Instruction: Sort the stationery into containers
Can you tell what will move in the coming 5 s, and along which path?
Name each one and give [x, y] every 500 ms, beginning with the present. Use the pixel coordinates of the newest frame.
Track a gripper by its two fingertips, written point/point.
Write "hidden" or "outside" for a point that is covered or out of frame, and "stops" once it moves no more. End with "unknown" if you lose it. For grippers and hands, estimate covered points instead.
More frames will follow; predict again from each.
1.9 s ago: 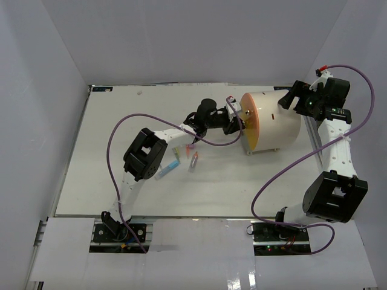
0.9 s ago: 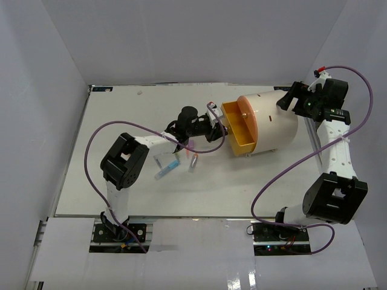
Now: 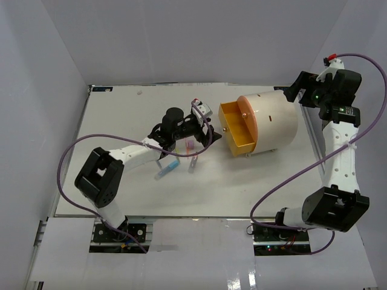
thin blue-grey pen: [155, 157] [155, 157] [155, 157] [155, 157] [152, 154] [192, 118] [222, 110] hidden hidden hidden hidden
robot's left gripper: [211, 120]/[221, 135] [161, 132]/[180, 134] [145, 163]/[158, 159] [151, 157]/[158, 155] [152, 153]/[153, 153] [191, 112]/[192, 111] [230, 113]/[233, 112] [222, 117]/[235, 111] [152, 114]/[171, 109] [122, 145]/[141, 140] [119, 142]/[138, 136]
robot's right gripper: [286, 91]/[305, 95] [266, 95]/[287, 93] [244, 128]/[263, 122] [249, 138]/[269, 133] [252, 140]/[272, 135] [257, 139]/[279, 135] [261, 138]/[283, 134] [256, 135]/[278, 129] [216, 125]/[236, 116] [177, 139]/[195, 130] [181, 137]/[190, 134]

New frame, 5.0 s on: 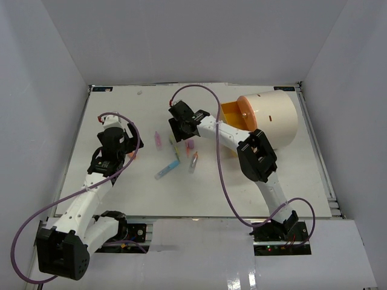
thin orange pen: [187, 144] [187, 144] [187, 144] [188, 140] [206, 110] [228, 125] [241, 131] hidden hidden hidden hidden
thin yellow pen: [174, 144] [174, 144] [174, 144] [174, 144] [174, 144] [174, 144] [174, 144] [174, 144] [174, 144] [176, 142] [177, 133]
robot's right gripper: [179, 138]/[189, 134] [181, 136]/[188, 134] [182, 139]/[186, 138] [181, 138]/[182, 138] [206, 101]/[208, 100] [229, 114]/[239, 109] [194, 115]/[205, 109] [177, 143]/[185, 139] [175, 146]/[179, 144] [175, 146]/[179, 144] [176, 138]/[177, 138]

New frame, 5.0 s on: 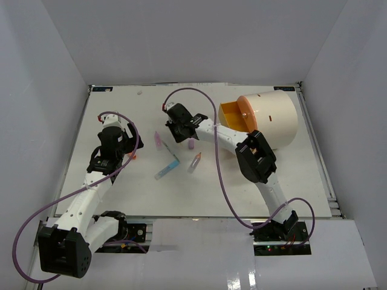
thin yellow pen: [176, 134] [197, 104] hidden hidden hidden hidden hidden hidden hidden hidden hidden
thin green pen: [171, 152] [171, 152] [171, 152] [171, 152] [171, 152] [172, 151] [173, 150] hidden hidden [241, 127] hidden
robot's left gripper: [120, 142]/[139, 137] [120, 142]/[139, 137] [121, 142]/[139, 137] [121, 142]/[139, 137] [121, 142]/[139, 137] [121, 142]/[139, 137] [120, 142]/[139, 137] [120, 142]/[139, 137] [121, 142]/[140, 137] [141, 139]/[158, 138] [195, 128]/[210, 138]
robot's right gripper: [176, 138]/[177, 138] [217, 107]/[218, 107] [231, 125]/[236, 122] [205, 114]/[214, 110] [172, 147]/[178, 142] [170, 154]/[175, 151] [177, 148]/[178, 147] [206, 113]/[207, 113] [232, 125]/[237, 123] [236, 105]/[256, 100] [286, 94]/[307, 99]

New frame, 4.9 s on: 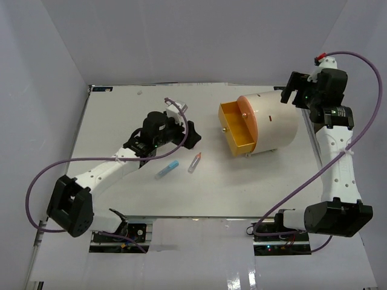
yellow drawer: [237, 129] [240, 128] [245, 127] [251, 126] stops
robot's left gripper: [186, 129]/[201, 137] [215, 125]/[227, 137] [228, 119]/[238, 132] [234, 115]/[244, 129] [202, 112]/[217, 122] [152, 146]/[170, 148] [136, 163]/[154, 159] [145, 162]/[163, 160] [183, 157]/[200, 159] [186, 164]/[201, 167] [189, 169]/[195, 170]
robot's right gripper: [282, 93]/[304, 97] [279, 100]/[296, 106] [276, 100]/[291, 106] [276, 100]/[292, 106] [287, 91]/[307, 95] [277, 115]/[296, 117] [268, 120]/[287, 121] [267, 121]/[286, 121] [267, 121]/[287, 121] stops

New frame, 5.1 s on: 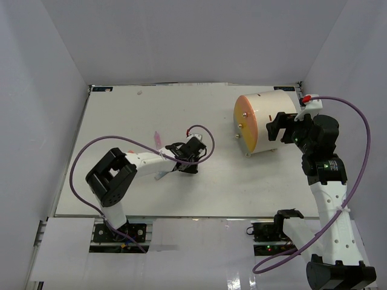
orange-tipped highlighter: hidden [197, 150] [199, 129] [192, 119] [185, 115] [186, 116] [185, 119] [188, 119] [211, 129] [219, 142] [221, 148]
robot's left gripper: [190, 170]/[194, 171] [194, 154]/[199, 156] [199, 133]/[204, 135] [184, 123]/[189, 124] [183, 123]/[187, 124] [185, 124]/[189, 126] [183, 128]/[187, 129] [179, 126]/[191, 131] [153, 139]/[170, 135] [122, 163]/[138, 153] [125, 158]/[138, 151]
robot's right gripper: [268, 124]/[289, 123] [267, 119]/[290, 115] [240, 117]/[259, 111] [194, 123]/[210, 116] [184, 117]/[196, 112] [179, 117]/[188, 113] [180, 123]/[185, 121] [182, 121]/[185, 120] [208, 129]/[211, 128] [217, 147]/[220, 145] [218, 150]/[221, 149]

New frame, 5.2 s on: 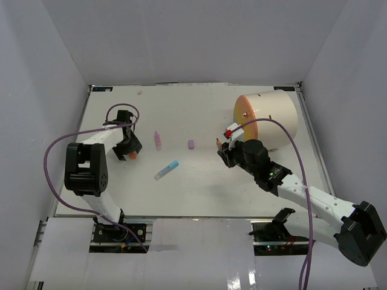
orange-tipped highlighter: [221, 149] [220, 152] [198, 154] [176, 154] [174, 147] [173, 142] [174, 141] stops
orange highlighter cap: [132, 155] [131, 155] [146, 136] [162, 117] [166, 119] [169, 122] [170, 124] stops
robot's left gripper: [125, 159]/[136, 152] [128, 156]/[132, 154] [135, 127]/[140, 125] [161, 114]/[165, 114] [169, 119]/[172, 119] [169, 120]/[173, 121] [170, 122]/[174, 123] stops
robot's right gripper: [218, 151]/[221, 149] [217, 154]/[219, 152] [192, 161]/[194, 158] [173, 157]/[175, 155] [170, 149]/[172, 147] [171, 145]/[173, 143] [171, 144]/[173, 142] [172, 141]/[174, 139] stops

